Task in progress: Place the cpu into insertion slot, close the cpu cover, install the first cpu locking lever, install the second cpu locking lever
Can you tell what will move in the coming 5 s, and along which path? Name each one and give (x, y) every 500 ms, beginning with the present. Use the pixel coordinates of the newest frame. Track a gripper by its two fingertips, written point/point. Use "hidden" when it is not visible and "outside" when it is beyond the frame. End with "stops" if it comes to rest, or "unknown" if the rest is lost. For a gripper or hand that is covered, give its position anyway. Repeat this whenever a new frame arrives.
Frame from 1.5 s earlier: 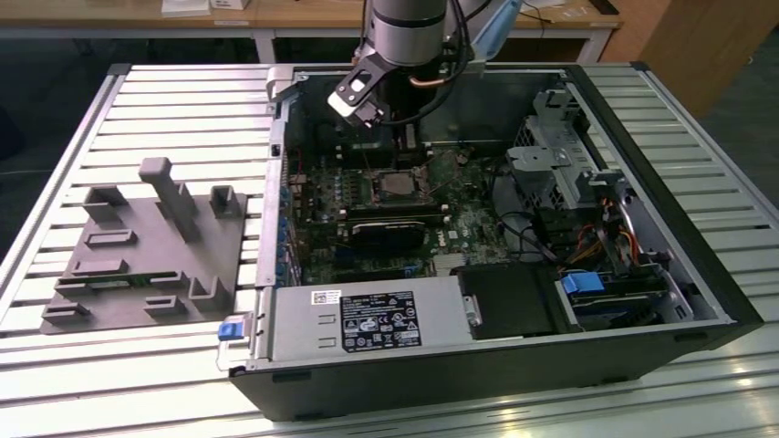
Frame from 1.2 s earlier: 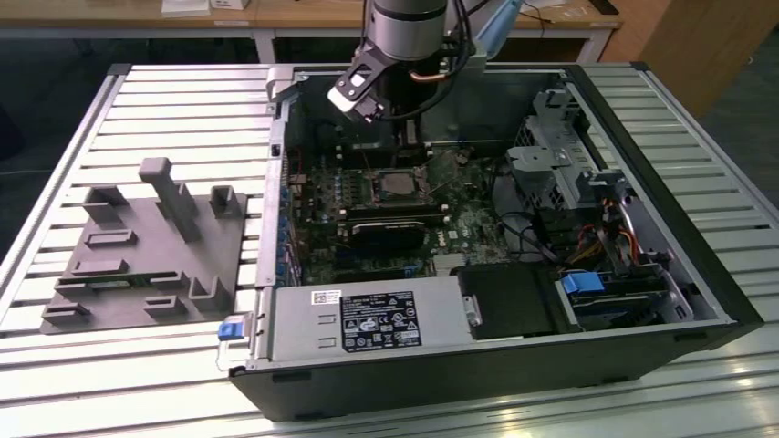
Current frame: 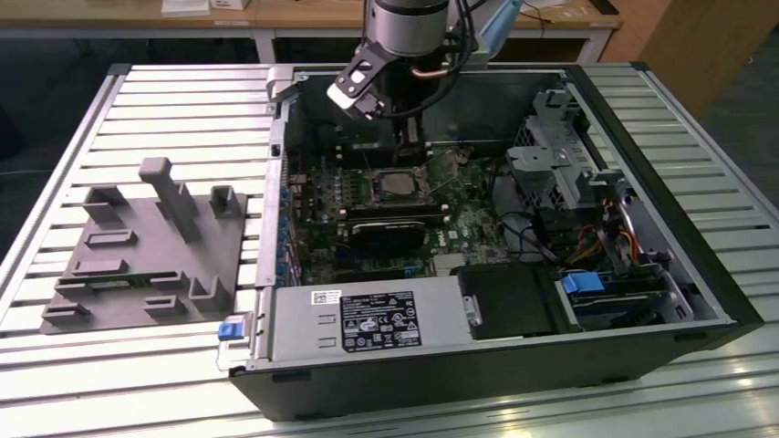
thin metal CPU locking lever: (396, 155) (396, 155) (396, 154) (399, 153) (406, 153) (416, 155) (422, 156) (425, 157) stops
gripper: (404, 171)/(404, 170) (404, 173)/(404, 173) (405, 169)/(405, 169) (408, 169)/(408, 168) (415, 169)/(415, 168) (424, 169)/(424, 169) (430, 169)/(430, 169) (436, 168)/(436, 168) (439, 168)/(439, 167) (443, 167)/(443, 167) (447, 165)/(447, 165)

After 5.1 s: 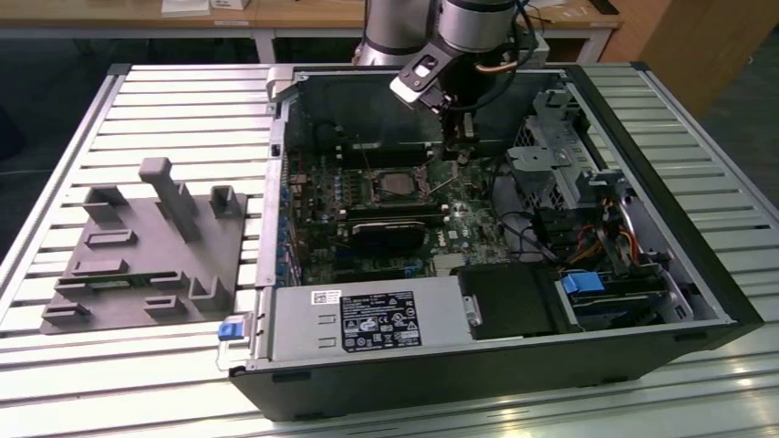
gripper: (448, 165)/(448, 165) (451, 164)/(451, 164) (454, 164)/(454, 164) (457, 163)/(457, 163) (461, 163)/(461, 163) (463, 162)/(463, 162) stops

